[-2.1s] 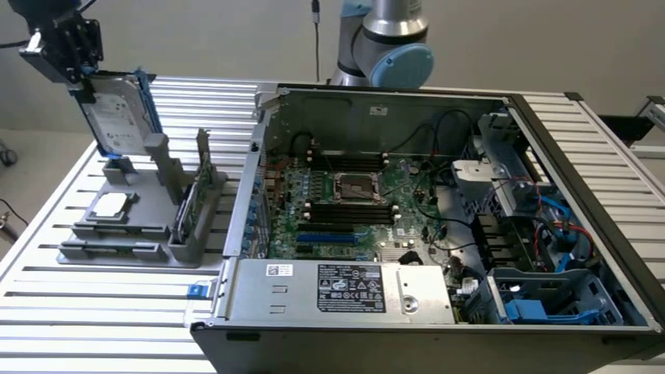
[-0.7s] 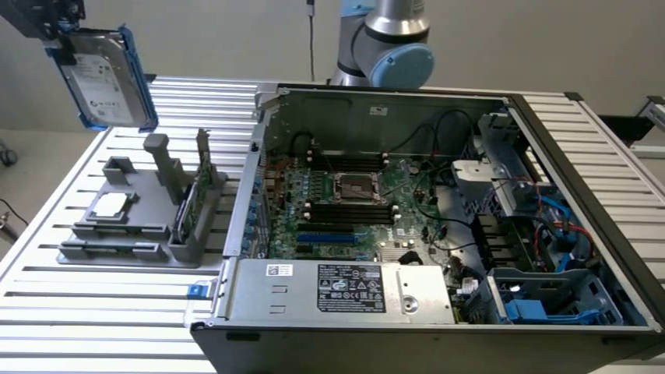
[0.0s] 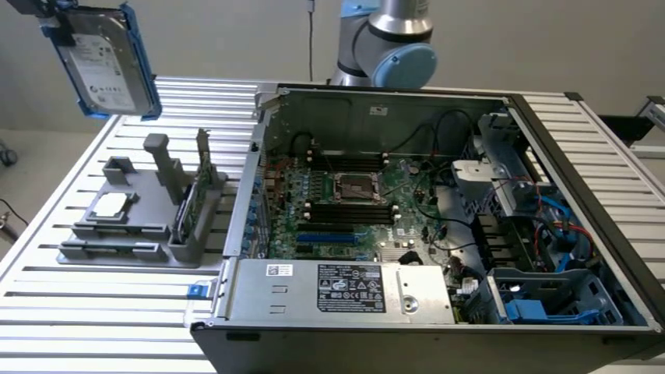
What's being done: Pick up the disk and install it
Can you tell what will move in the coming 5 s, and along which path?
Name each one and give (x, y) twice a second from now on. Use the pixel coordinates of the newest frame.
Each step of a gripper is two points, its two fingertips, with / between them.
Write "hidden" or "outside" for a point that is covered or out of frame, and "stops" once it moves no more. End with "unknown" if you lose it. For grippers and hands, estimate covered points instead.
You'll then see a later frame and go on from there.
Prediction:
hard disk in blue caddy: (105, 62) (110, 55) (116, 48) (127, 44) (142, 43) (157, 43) (173, 45) (190, 46) (208, 48) (226, 50) (246, 52)
gripper: (80, 43)/(71, 50) (83, 30)/(73, 36) (88, 20)/(78, 27) (100, 16)/(90, 23) (113, 14)/(104, 21) (129, 15)/(120, 21) (145, 15)/(137, 22) (162, 16)/(154, 23) (180, 17)/(173, 24) (199, 18)/(192, 26) (219, 20)/(213, 28)

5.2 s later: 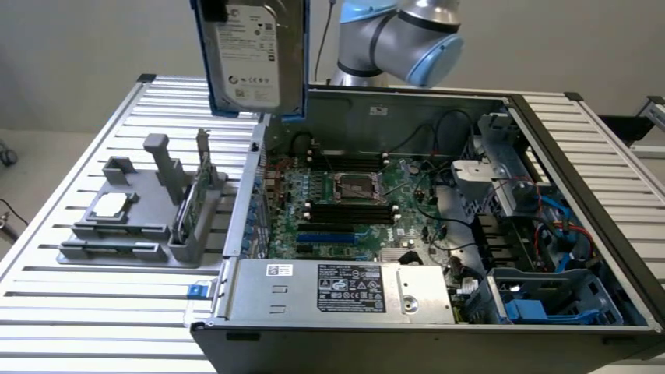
hard disk in blue caddy: (255, 53) (277, 58) (297, 62) (315, 68) (334, 73) (356, 78) (382, 84) (408, 89) (434, 95) (458, 101) (480, 108)
gripper: (227, 21)/(222, 29) (248, 25)/(244, 33) (269, 30)/(266, 39) (286, 36)/(283, 45) (303, 43)/(302, 52) (326, 49)/(326, 59) (350, 55)/(351, 65) (374, 60)/(376, 72) (398, 66)/(401, 78) (421, 72)/(427, 84) (444, 79)/(450, 92)

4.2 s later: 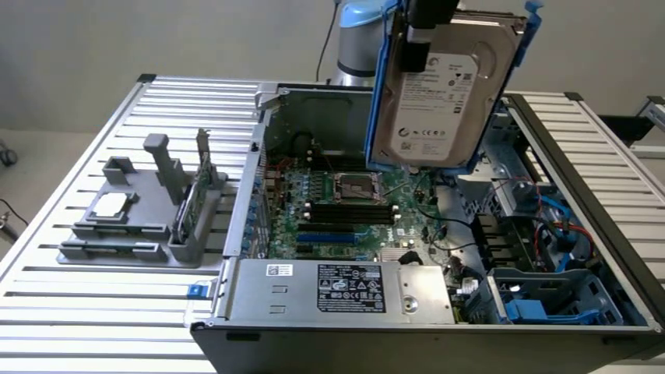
hard disk in blue caddy: (445, 97) (467, 104) (488, 110) (510, 117) (527, 127) (544, 137) (560, 147) (579, 159) (601, 171) (616, 183) (628, 194)
gripper: (407, 68)/(412, 80) (430, 75)/(436, 87) (452, 82)/(459, 95) (469, 90)/(478, 104) (485, 100)/(494, 115) (502, 110)/(513, 126) (521, 120)/(533, 138) (541, 131)/(555, 149) (562, 140)/(579, 160) (582, 151)/(600, 172) (596, 165)/(614, 187)

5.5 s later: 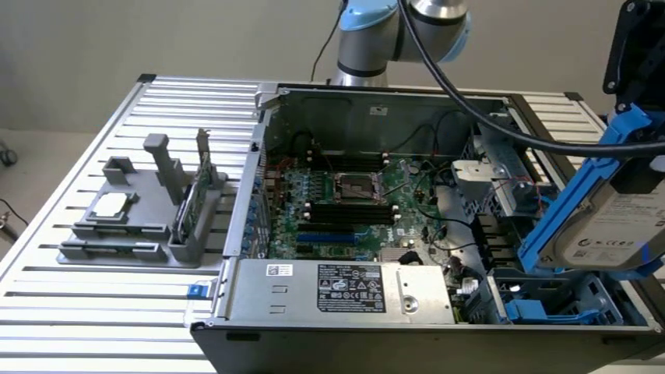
hard disk in blue caddy: (636, 204) (629, 210) (622, 216) (612, 220) (602, 224) (597, 227) (594, 229) (591, 231) (589, 233) (588, 236) (586, 239)
gripper: (602, 175)/(620, 197) (597, 183)/(614, 205) (589, 190)/(606, 212) (581, 195)/(596, 216) (574, 199)/(589, 219) (570, 204)/(584, 225) (566, 209)/(580, 230) (565, 210)/(580, 230) (566, 210)/(580, 231) (567, 214)/(581, 235) (566, 216)/(580, 237)

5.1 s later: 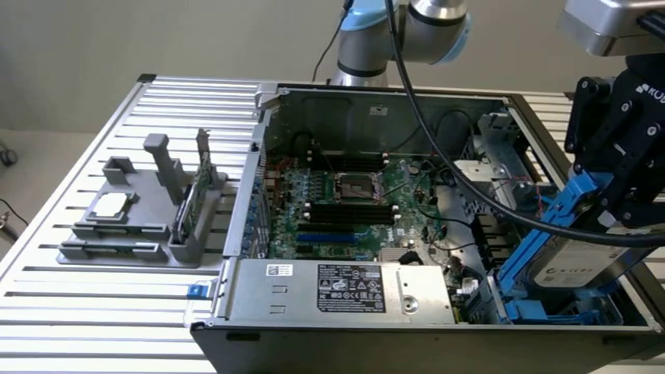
hard disk in blue caddy: (586, 239) (584, 240) (581, 242) (578, 244) (575, 246) (572, 248) (569, 250) (568, 252) (542, 290) (531, 304) (531, 304)
gripper: (565, 216)/(579, 237) (563, 217)/(576, 239) (560, 219)/(573, 240) (557, 221)/(569, 242) (554, 223)/(566, 244) (551, 224)/(562, 245) (548, 226)/(559, 247) (547, 228)/(558, 248) (545, 225)/(559, 253) stops

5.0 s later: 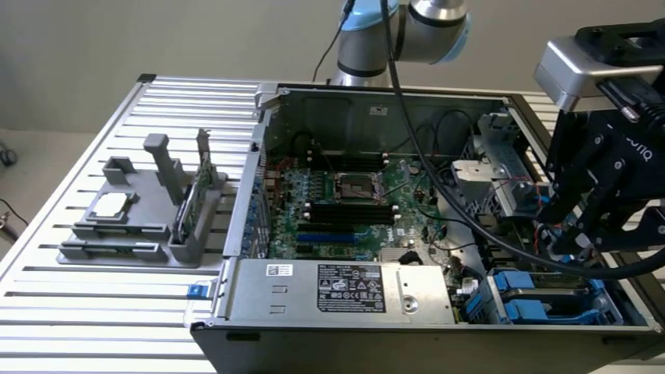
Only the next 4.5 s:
gripper: (547, 226)/(562, 254) (559, 226)/(575, 253) (572, 233)/(580, 247) (576, 233)/(584, 247) stops

